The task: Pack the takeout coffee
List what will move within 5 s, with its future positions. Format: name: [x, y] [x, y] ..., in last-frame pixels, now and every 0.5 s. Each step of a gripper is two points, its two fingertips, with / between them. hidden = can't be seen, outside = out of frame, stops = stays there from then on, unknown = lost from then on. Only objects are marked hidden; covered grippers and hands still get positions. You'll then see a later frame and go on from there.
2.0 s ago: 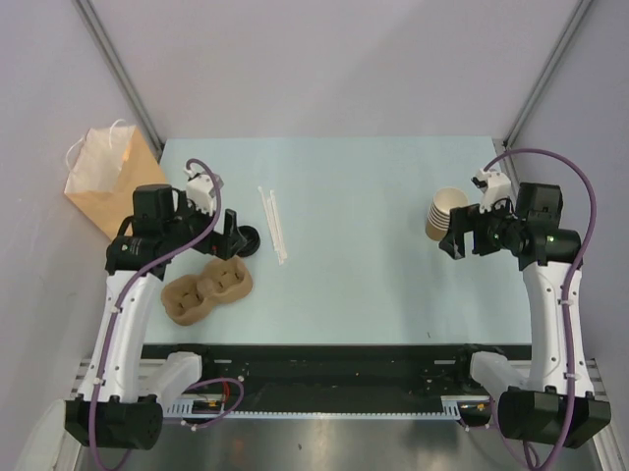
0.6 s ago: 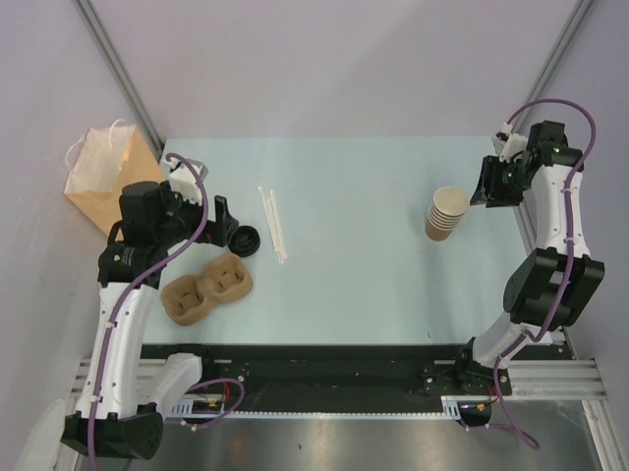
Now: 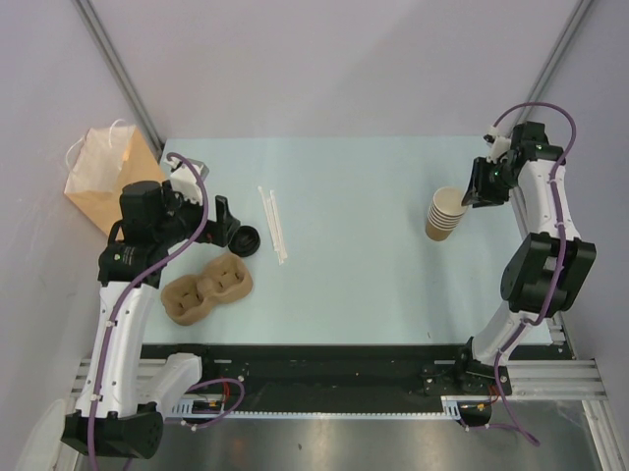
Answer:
brown paper cup: [447, 206] [447, 206] [451, 203] [460, 180] [415, 196] [357, 247] [337, 268] stops
robot's left gripper: [205, 211]/[238, 221] [208, 210]/[241, 221] [211, 210]/[243, 222] [212, 210]/[244, 222] [215, 201]/[246, 212] [219, 207]/[249, 214] [223, 220]/[250, 225] [226, 223]/[250, 228] [240, 234]/[255, 238] [249, 243]/[262, 246] [251, 242]/[260, 245]
robot's right gripper: [463, 203]/[473, 205] [464, 203]/[468, 203] [470, 202]/[470, 202] [480, 180]/[480, 180] [455, 172]/[455, 172] [370, 234]/[370, 234] [347, 253]/[347, 253] [343, 259]/[349, 253] [348, 238]/[362, 227] [351, 236]/[364, 225] [352, 235]/[366, 224]

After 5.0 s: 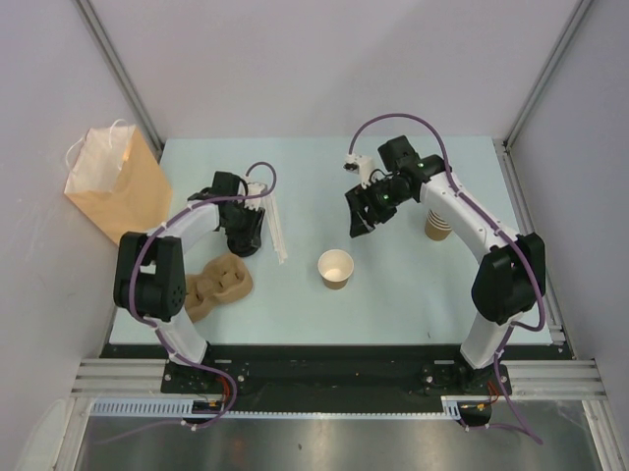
black plastic lid: [244, 240] [243, 240] [240, 234] [242, 219] [273, 212] [305, 219] [316, 238] [319, 246] [320, 254] [322, 256] [334, 228]
robot's left gripper: [251, 242]/[260, 245] [256, 244]/[256, 244] [253, 237]/[253, 237] [257, 227]/[257, 227] [282, 223]/[282, 223] [301, 231]/[301, 231] [307, 255]/[307, 255] [309, 268]/[309, 268] [311, 271]/[311, 271] [324, 258]/[305, 285] [263, 185]/[277, 199]
robot's right gripper: [352, 235]/[366, 224] [353, 233]/[367, 224] [353, 233]/[366, 224] [354, 232]/[367, 223] [384, 195]/[395, 189] [371, 204]/[380, 182] [346, 229]/[356, 197] [325, 254]/[330, 233] [324, 253]/[326, 242] [324, 254]/[324, 254] [340, 215]/[340, 215]

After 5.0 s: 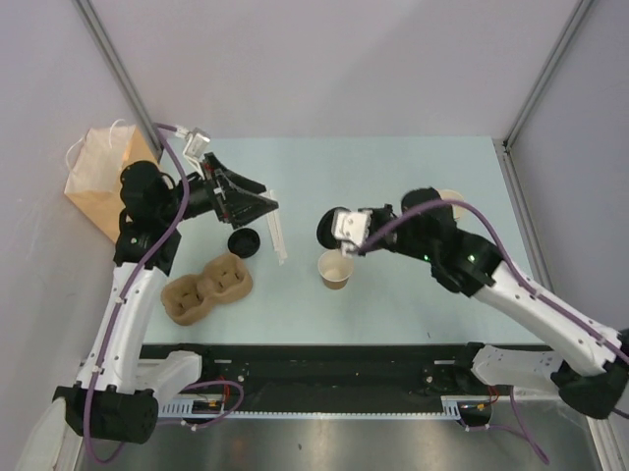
black plastic lid: [333, 228] [339, 236] [340, 249] [337, 256] [335, 261] stops
robot's left gripper: [266, 188]/[277, 202] [251, 202]/[273, 208] [271, 242]/[288, 244] [276, 247]/[292, 248] [277, 248]/[293, 248] [278, 249]/[294, 249] [278, 249]/[295, 249] [279, 250]/[295, 250] [295, 252]/[303, 253] [330, 258]/[330, 258] [334, 262]/[334, 262]
robot's right gripper: [340, 217]/[340, 217] [345, 225]/[345, 225] [347, 238]/[347, 238] [342, 244]/[342, 244] [341, 249]/[341, 249] [341, 251]/[341, 251] [340, 253]/[342, 251] [336, 251]/[341, 245] [351, 220]/[359, 214] [345, 250]/[347, 250] [341, 255]/[342, 256]

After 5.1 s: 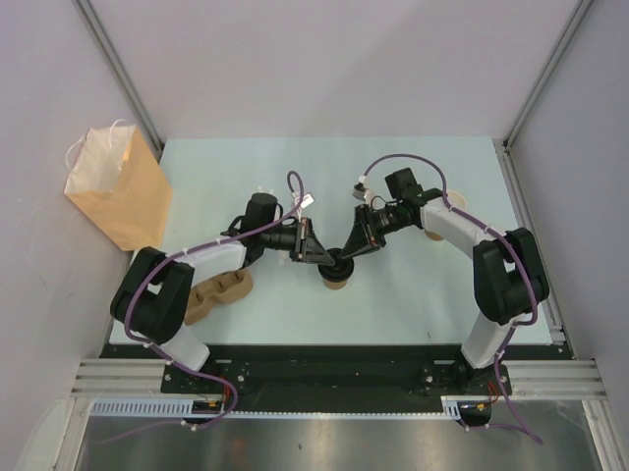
robot's right gripper: [341, 256]/[343, 257] [342, 256]/[344, 256] [343, 258]/[344, 259] [340, 260]/[342, 261] [342, 263]/[342, 263] [343, 264]/[343, 264] [341, 262]/[341, 262] [334, 267]/[334, 267] [335, 273]/[335, 273] stops

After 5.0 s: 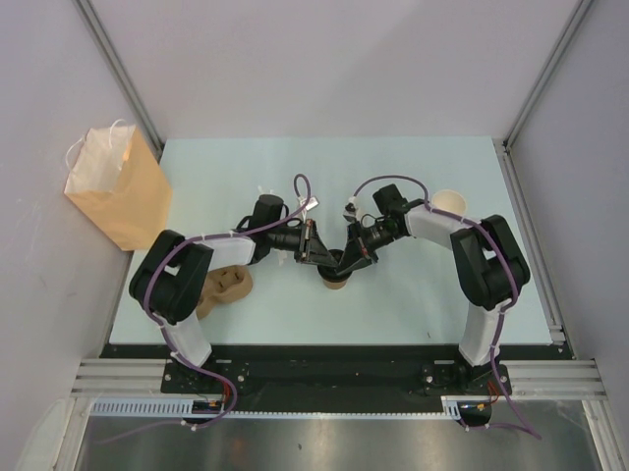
brown paper cup: [335, 269] [335, 269] [335, 269] [335, 267] [335, 267] [335, 267] [335, 267] [336, 267] [336, 267] [336, 267] [324, 249]
black plastic lid: [336, 265] [336, 265] [336, 265] [335, 262] [335, 262] [335, 262] [335, 262] [336, 262] [336, 262] [336, 262] [324, 244]
robot's left gripper: [337, 265]/[337, 265] [341, 252]/[341, 252] [342, 256]/[342, 256] [342, 239]/[344, 238] [305, 219]/[323, 228] [327, 238]/[346, 264] [325, 243]/[345, 269] [329, 247]/[348, 272] stops
robot's right gripper: [337, 273]/[337, 273] [339, 272]/[339, 272] [340, 270]/[340, 270] [339, 261]/[339, 261] [339, 231]/[345, 232] [368, 218]/[389, 219] stops

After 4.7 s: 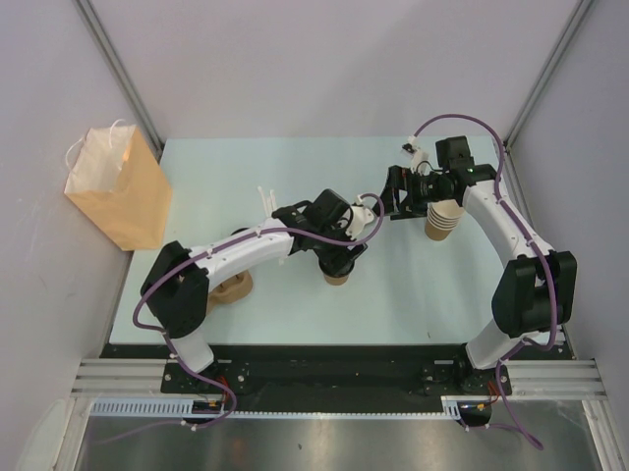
brown paper cup: [336, 266] [317, 239] [298, 212] [291, 206] stops
black plastic lid: [336, 261] [317, 234] [297, 206] [291, 201] stops
robot's left gripper: [331, 248]/[347, 270] [323, 240]/[338, 259] [289, 191]/[307, 204] [283, 194]/[301, 205] [281, 193]/[301, 205] [278, 189]/[303, 204] [239, 180]/[265, 199] [223, 269]/[234, 281] [228, 279]/[237, 290] [231, 283]/[236, 289] [234, 285]/[234, 285]

